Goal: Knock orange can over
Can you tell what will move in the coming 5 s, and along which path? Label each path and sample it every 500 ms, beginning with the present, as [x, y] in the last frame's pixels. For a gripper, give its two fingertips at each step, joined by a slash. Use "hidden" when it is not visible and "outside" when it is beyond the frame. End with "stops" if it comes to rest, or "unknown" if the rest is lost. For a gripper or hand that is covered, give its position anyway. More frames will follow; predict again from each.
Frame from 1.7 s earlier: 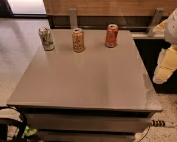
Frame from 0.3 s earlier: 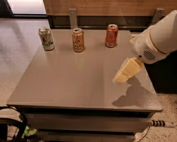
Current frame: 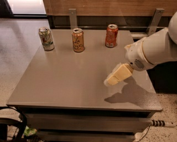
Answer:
robot gripper: [106, 84]/[125, 47] [103, 68]/[127, 35] [102, 61]/[128, 29] [99, 57]/[126, 26] [90, 54]/[116, 24] [82, 53]/[108, 26] [78, 51]/[103, 27] [75, 49]/[99, 28] [73, 49]/[96, 30] [70, 50]/[93, 32] [69, 49]/[91, 32]

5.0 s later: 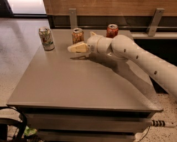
orange La Croix can: [78, 40] [78, 40] [78, 40] [77, 41] [76, 41] [78, 39] [81, 37] [85, 35] [89, 36] [91, 39] [92, 42]
robot gripper: [69, 49]/[91, 32] [70, 45]/[84, 34] [71, 43]/[81, 35] [71, 42]/[79, 35] [70, 42]/[79, 35] [73, 41]/[81, 33] [75, 40]/[83, 31] [79, 39]/[86, 31] [82, 40]/[89, 32] [84, 43]/[90, 34] [85, 46]/[91, 38]

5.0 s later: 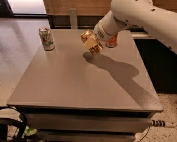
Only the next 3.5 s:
orange La Croix can: [92, 42] [90, 44] [88, 47] [87, 49] [86, 50] stops
robot gripper: [85, 46]/[91, 38] [84, 49]/[90, 40] [82, 52]/[88, 43] [82, 54]/[87, 45] [81, 55]/[87, 46] stops

